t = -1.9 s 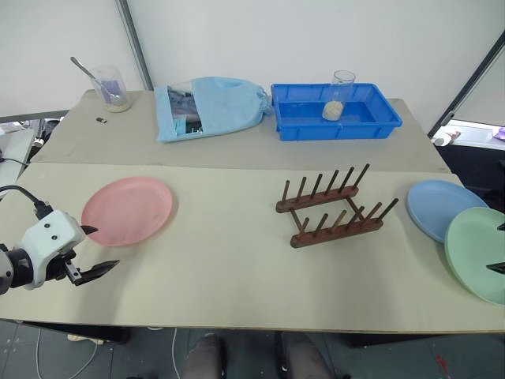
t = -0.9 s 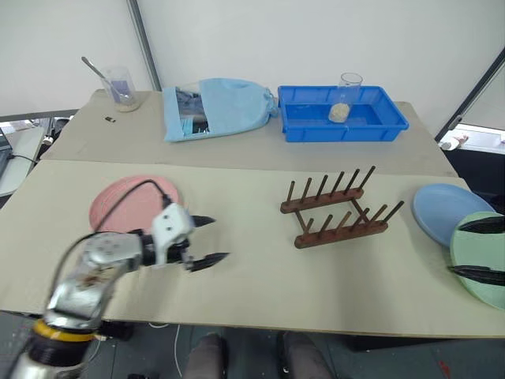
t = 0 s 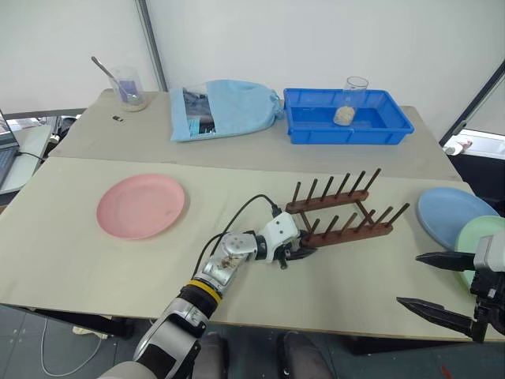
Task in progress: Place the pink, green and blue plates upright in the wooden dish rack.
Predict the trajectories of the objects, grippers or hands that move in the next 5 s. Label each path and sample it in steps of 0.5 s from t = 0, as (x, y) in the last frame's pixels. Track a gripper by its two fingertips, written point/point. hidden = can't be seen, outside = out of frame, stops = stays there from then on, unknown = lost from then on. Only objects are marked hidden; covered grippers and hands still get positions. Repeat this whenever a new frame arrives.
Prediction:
pink plate: (140, 206) (139, 207) (133, 209) (136, 208) (135, 209) (132, 210) (132, 210) (134, 208) (148, 201) (198, 171) (225, 151)
green plate: (502, 265) (501, 264) (495, 260) (497, 261) (495, 259) (493, 258) (495, 259) (498, 262) (498, 262) (496, 260) (493, 257)
blue plate: (461, 221) (460, 221) (455, 217) (456, 218) (454, 217) (452, 215) (454, 216) (457, 219) (457, 219) (455, 217) (452, 214)
wooden dish rack: (343, 212) (347, 223) (344, 226) (344, 226) (340, 207) (339, 200) (340, 200) (342, 201) (342, 201) (342, 199) (340, 197)
left gripper: (309, 235)/(317, 249) (307, 240)/(312, 253) (288, 237)/(291, 266) (303, 256)/(308, 267) (304, 227)/(308, 234) (280, 219)/(287, 230) (193, 220)/(212, 224) (101, 228)/(127, 215) (125, 226)/(132, 217) (164, 192)/(166, 188) (189, 170)/(194, 168)
right gripper: (415, 257)/(396, 298) (417, 273)/(398, 314) (413, 279)/(394, 317) (388, 259)/(378, 273) (374, 233)/(367, 241) (364, 233)/(359, 241) (334, 216)/(329, 236) (291, 186)/(286, 224) (281, 186)/(277, 225) (258, 183)/(255, 218) (230, 185)/(230, 205)

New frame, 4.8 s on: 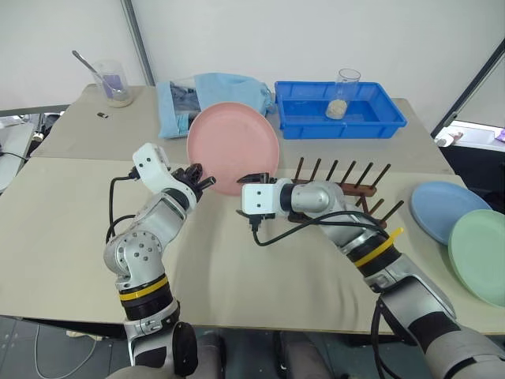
pink plate: (233, 148) (212, 155) (240, 92) (415, 114) (419, 138) (415, 157) (401, 176) stops
green plate: (495, 258) (490, 255) (494, 259) (494, 257) (495, 258) (496, 258) (497, 259) (498, 260) (495, 256) (498, 257) (502, 248)
left gripper: (196, 167)/(200, 164) (178, 174)/(185, 174) (181, 176)/(204, 194) (260, 186)/(270, 232) (267, 190)/(273, 237) (268, 191)/(274, 237) (269, 192)/(275, 238) (276, 200)/(280, 248) (299, 224)/(294, 276) (308, 234)/(302, 287) (308, 231)/(302, 284)
right gripper: (237, 181)/(236, 211) (221, 190)/(222, 196) (241, 135)/(238, 139) (417, 124)/(419, 129) (426, 139)/(430, 143) (426, 148)/(430, 152) (413, 152)/(417, 154) (469, 135)/(476, 145) (472, 241)/(473, 246) (460, 256)/(440, 259) (463, 251)/(453, 255)

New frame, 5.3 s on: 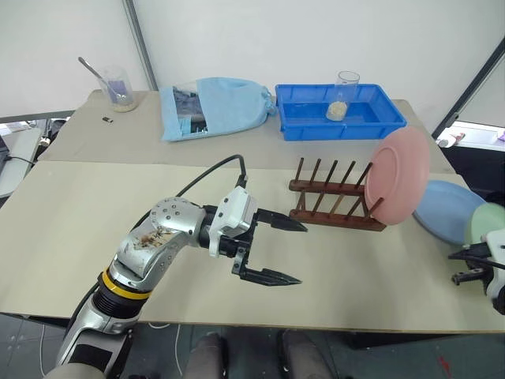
green plate: (503, 243) (450, 78) (391, 105) (379, 140) (368, 157) (362, 168) (364, 173) stops
blue plate: (455, 213) (458, 216) (456, 215) (457, 215) (457, 215) (459, 216) (460, 217) (454, 213) (458, 214) (472, 202) (377, 76)
left gripper: (308, 230)/(302, 282) (282, 213)/(284, 258) (272, 209)/(276, 252) (274, 205)/(277, 249) (276, 199)/(279, 243) (275, 198)/(279, 243) (275, 207)/(277, 252) (282, 222)/(281, 270) (289, 225)/(288, 275) (282, 212)/(284, 262) (251, 203)/(258, 245)
right gripper: (466, 248)/(461, 253) (431, 93)/(435, 93) (392, 110)/(398, 110) (384, 138)/(389, 139) (372, 148)/(377, 148) (382, 144)/(392, 142) (445, 141)/(473, 129) (466, 200)/(447, 217) (438, 223)/(424, 233) (440, 220)/(431, 227) (367, 90)/(372, 91)

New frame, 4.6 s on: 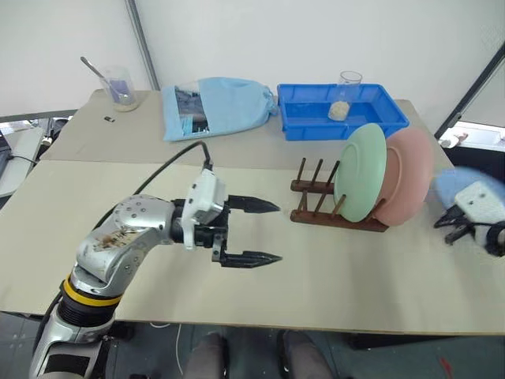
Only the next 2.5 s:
blue plate: (476, 199) (353, 46) (335, 125) (324, 144) (325, 155) (325, 167)
left gripper: (280, 209)/(282, 258) (244, 201)/(252, 242) (247, 204)/(256, 244) (252, 201)/(259, 242) (239, 201)/(248, 240) (224, 201)/(235, 237)
right gripper: (442, 219)/(434, 226) (348, 58)/(357, 57) (339, 119)/(346, 119) (326, 136)/(332, 136) (343, 143)/(359, 134) (363, 153)/(391, 132)

